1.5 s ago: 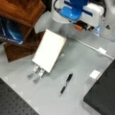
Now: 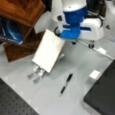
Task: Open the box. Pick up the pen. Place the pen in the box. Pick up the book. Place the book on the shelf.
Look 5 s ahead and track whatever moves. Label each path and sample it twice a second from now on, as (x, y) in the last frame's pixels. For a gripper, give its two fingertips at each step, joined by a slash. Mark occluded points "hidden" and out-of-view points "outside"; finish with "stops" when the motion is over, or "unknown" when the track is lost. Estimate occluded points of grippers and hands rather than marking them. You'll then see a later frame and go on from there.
gripper: (75, 44)/(90, 47) (75, 52)/(89, 53) (72, 62)/(84, 63) (73, 68)/(83, 69) (79, 74)/(89, 75) (82, 78)/(92, 78) (88, 77)/(98, 78) (92, 75)/(102, 76) (92, 76)/(103, 76) (92, 76)/(103, 76) (92, 77)/(102, 77)

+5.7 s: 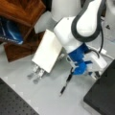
black box lid with white tab: (105, 92) (105, 92) (105, 91) (106, 90) (107, 89) (109, 90) (111, 94) (113, 97) (113, 99) hidden hidden
gripper: (97, 78)/(99, 78) (97, 78)/(98, 78) (97, 77)/(98, 77) (99, 75)/(101, 75) (104, 71)/(106, 71) (108, 69)/(110, 69) (113, 68)/outside outside outside outside outside

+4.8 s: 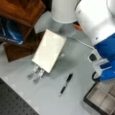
gripper: outside outside outside outside outside outside outside (109, 76)/outside (89, 65)/(110, 68) (77, 60)/(96, 66) (69, 59)/(85, 66)

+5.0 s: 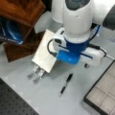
gripper: (69, 59)/(85, 66) (62, 62)/(78, 69) (61, 65)/(78, 71) (58, 68)/(75, 69) (55, 72)/(71, 69) (57, 76)/(73, 74) (57, 80)/(73, 78) (55, 84)/(71, 82) (56, 85)/(72, 84) (57, 86)/(73, 86) (57, 87)/(73, 87)

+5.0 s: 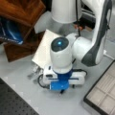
black and silver pen: (66, 85) (66, 85) (66, 84) (68, 83) (70, 82) (70, 74) (72, 69) (81, 69) (91, 73) (99, 78) (105, 86)
gripper: (57, 87)/(73, 87) (58, 86)/(73, 87) (61, 85)/(68, 85) (65, 84)/(67, 84) (69, 81)/(71, 81) (70, 74)/(72, 74) (71, 68)/(73, 69) (82, 68)/(84, 69) (93, 72)/(96, 74) (98, 77)/(101, 78) (106, 85)/(109, 87)

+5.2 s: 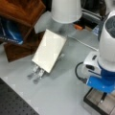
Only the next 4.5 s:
black and silver pen: (108, 89) (108, 94) (111, 95) (113, 95) (113, 96) stops
gripper: (107, 88)/(110, 89) (107, 92)/(110, 93) (111, 93)/(113, 95) (113, 93)/outside outside outside (110, 84)/outside (106, 73)/outside (93, 64)/(112, 72) (77, 56)/(94, 64)

